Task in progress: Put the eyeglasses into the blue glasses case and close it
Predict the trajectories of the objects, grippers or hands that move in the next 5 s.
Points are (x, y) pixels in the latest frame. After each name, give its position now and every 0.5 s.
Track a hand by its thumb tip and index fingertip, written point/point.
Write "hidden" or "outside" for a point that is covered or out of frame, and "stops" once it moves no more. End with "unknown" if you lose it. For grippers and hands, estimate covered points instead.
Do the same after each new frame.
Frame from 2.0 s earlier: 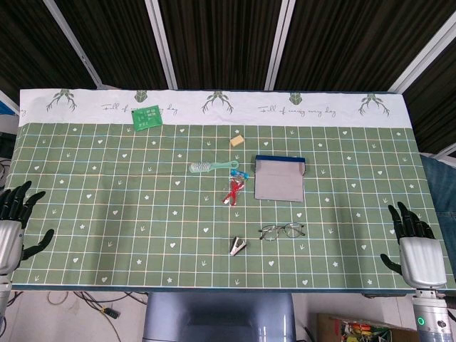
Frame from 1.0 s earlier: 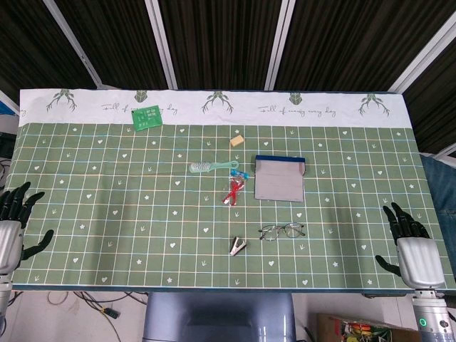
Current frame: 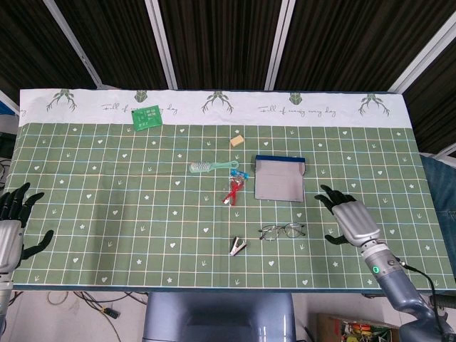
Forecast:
right robot hand: (326, 237)/(316, 197) (301, 242)/(291, 209) (286, 239)/(279, 213) (286, 235)/(281, 217) (286, 235)/(283, 222) (284, 233)/(282, 223) (282, 232)/(281, 225) (281, 232)/(280, 226) (280, 231)/(279, 227) (279, 230)/(279, 227) (278, 227)/(278, 224)

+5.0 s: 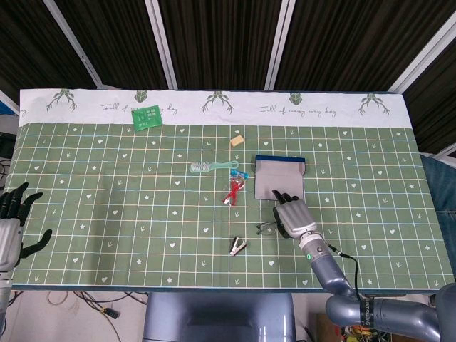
thin-framed eyeglasses: (280, 227) (277, 211) (281, 179) (281, 173) stops
right robot hand: (278, 227)/(278, 224) (276, 211)/(275, 207) (280, 179)/(281, 175) (280, 174)/(280, 170) (280, 172)/(280, 169) (279, 170)/(279, 167) (281, 170)/(281, 167) (281, 173)/(278, 160) (279, 182)/(273, 153) (286, 200)/(278, 167) (289, 200)/(281, 167)

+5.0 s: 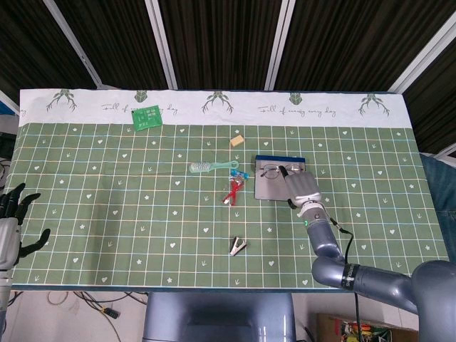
right robot hand: (289, 200)/(281, 167) (290, 199)/(282, 170) (291, 198)/(284, 170) (290, 199)/(283, 170) (290, 197)/(283, 168) (292, 193)/(285, 165) (293, 191)/(286, 162) (291, 191)/(284, 162) (288, 202)/(278, 165) (286, 210)/(277, 171) (284, 204)/(276, 171)

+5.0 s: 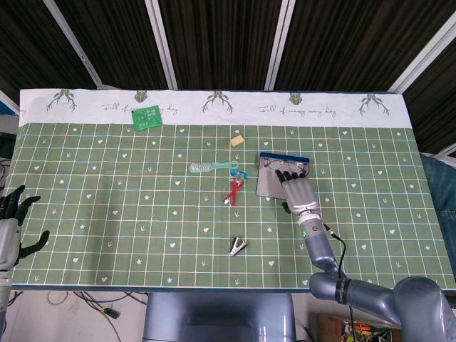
blue glasses case with grey lining: (282, 177) (282, 177) (282, 177) (282, 174) (282, 168) stops
right robot hand: (284, 204)/(276, 171) (284, 202)/(277, 171) (285, 200)/(278, 171) (284, 196)/(278, 172) (285, 188)/(280, 169) (288, 178)/(284, 159) (287, 175)/(284, 158) (286, 175)/(285, 161) (287, 183)/(284, 167) stops

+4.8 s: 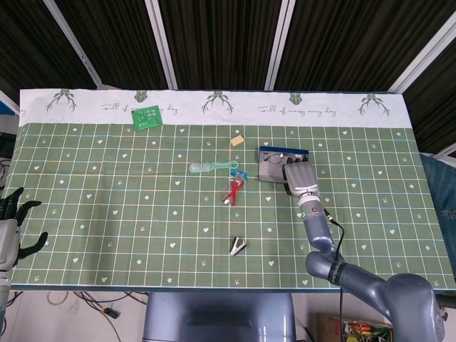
thin-framed eyeglasses: (285, 159) (284, 160) (283, 163) (278, 173) (274, 182) hidden hidden hidden hidden hidden hidden
blue glasses case with grey lining: (284, 165) (282, 165) (281, 167) (277, 176) (274, 183) stops
right robot hand: (285, 183)/(284, 167) (284, 180)/(281, 166) (281, 183)/(280, 169) (281, 187)/(279, 171) (281, 189)/(278, 172) (280, 185)/(278, 167) (279, 181)/(276, 164) (277, 179)/(270, 160) (279, 185)/(270, 160) (289, 201)/(280, 165) (316, 227)/(311, 184)

